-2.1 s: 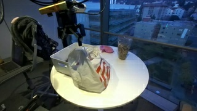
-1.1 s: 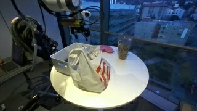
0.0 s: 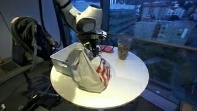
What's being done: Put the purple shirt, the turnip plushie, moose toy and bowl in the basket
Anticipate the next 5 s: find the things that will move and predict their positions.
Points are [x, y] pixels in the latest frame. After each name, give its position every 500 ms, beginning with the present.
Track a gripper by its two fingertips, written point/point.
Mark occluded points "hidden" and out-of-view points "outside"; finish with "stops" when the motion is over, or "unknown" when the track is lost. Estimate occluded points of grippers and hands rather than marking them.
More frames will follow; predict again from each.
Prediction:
purple checkered shirt: hidden hidden hidden hidden hidden hidden hidden hidden [91, 67] [86, 55] [79, 40]
white and red plastic bag: [89, 70] [89, 71] [91, 72] [92, 73] [92, 73] [92, 74] [91, 73] [90, 73] stops
gripper: [94, 56]/[89, 50] [94, 64]/[89, 58] [101, 67]/[95, 61] [100, 70]/[95, 64] [103, 76]/[97, 70] [100, 75]/[96, 71] [98, 73]/[97, 73] [96, 69]/[95, 68] [89, 62]/[89, 62] [85, 47]/[84, 47] [77, 21]/[76, 21]

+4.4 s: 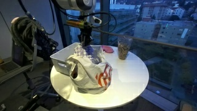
purple checkered shirt: [87, 59] [80, 43] [71, 29] [64, 22] [64, 30] [68, 41] [71, 52] [73, 58] stops
gripper: [85, 51]/[85, 50] [79, 27]/[79, 27] [67, 1]/[66, 2] outside [67, 13]/[66, 14] [74, 32]/[74, 33] [73, 47]/[72, 48] [77, 46]/[71, 47] [85, 40]/[77, 41] [87, 51]/[79, 49] [93, 61]/[86, 56]

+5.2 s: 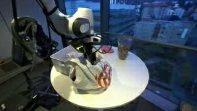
red turnip plushie: hidden hidden hidden hidden hidden hidden hidden hidden [87, 55] [74, 38] [72, 46]
white and red plastic bag: [89, 72] [90, 72] [90, 73] [91, 74] [93, 74] [93, 74] [91, 74] [89, 73] stops
gripper: [92, 64]/[86, 59] [94, 72]/[88, 67] [101, 74]/[95, 69] [112, 72]/[105, 68] [112, 76]/[105, 72] [111, 77]/[107, 75] [107, 76]/[106, 75] [97, 64]/[97, 64] [88, 51]/[87, 51] [78, 30]/[77, 31] [75, 32]/[74, 33]

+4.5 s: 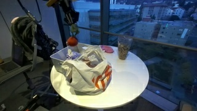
red turnip plushie: [73, 37] [72, 47] [71, 57] hidden hidden hidden hidden hidden hidden hidden hidden
gripper: [77, 29]/[76, 30] [75, 34]/[75, 34] [77, 40]/[72, 41] [87, 38]/[78, 38] [95, 53]/[86, 51] [97, 67]/[88, 63] [96, 74]/[89, 69] [105, 76]/[97, 72] [105, 80]/[98, 76] [104, 80]/[101, 78] [99, 77]/[99, 77]

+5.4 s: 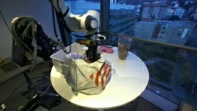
brown moose toy: [90, 67] [83, 49] [78, 43] [76, 50] [80, 53] [82, 54] [82, 54] [82, 54] hidden hidden hidden
white and red plastic bag: [88, 73] [87, 72] [87, 72] [87, 72] [87, 72] [87, 72] [87, 72] [88, 73] [89, 74] [91, 75] [93, 75]
gripper: [93, 64]/[92, 63] [86, 44]/[85, 44] [79, 35]/[78, 35] [75, 45]/[74, 45] [81, 40]/[74, 41] [89, 44]/[79, 44] [92, 56]/[82, 54] [94, 65]/[83, 64] [99, 77]/[88, 76] [101, 83]/[92, 81] [98, 79]/[95, 78]

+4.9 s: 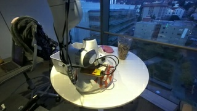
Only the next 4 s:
black bowl: hidden hidden [94, 56] [93, 55] [88, 47] [83, 43] [79, 44] [76, 51] [76, 56]
white and red plastic bag: [93, 75] [93, 72] [94, 70] [94, 70] stops
gripper: [99, 80]/[95, 79] [98, 68]/[97, 68] [103, 53]/[102, 53] [101, 49]/[101, 50] [96, 36]/[96, 37] [88, 27]/[88, 28] [88, 35]/[87, 36] [83, 46]/[82, 46] [77, 47]/[72, 48]

